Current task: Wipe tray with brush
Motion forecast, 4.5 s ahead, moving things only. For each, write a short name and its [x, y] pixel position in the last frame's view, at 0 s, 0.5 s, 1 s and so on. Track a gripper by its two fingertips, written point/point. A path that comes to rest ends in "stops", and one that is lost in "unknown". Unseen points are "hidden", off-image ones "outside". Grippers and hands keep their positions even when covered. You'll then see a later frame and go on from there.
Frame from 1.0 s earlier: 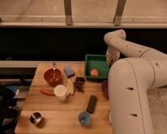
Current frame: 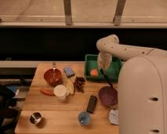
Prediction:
black brush: [106, 78] [114, 76] [109, 75] [106, 76] [115, 78] [112, 75] [106, 76] [112, 77] [114, 74] [109, 77]
robot's right gripper: [103, 68]/[104, 68] [114, 67]/[115, 67] [107, 65]/[108, 65] [104, 66]/[105, 66] [113, 68]/[114, 68] [110, 64]/[111, 65] [104, 66]/[105, 66] [109, 68]/[110, 68] [112, 64]/[113, 65] [106, 65]/[107, 66]

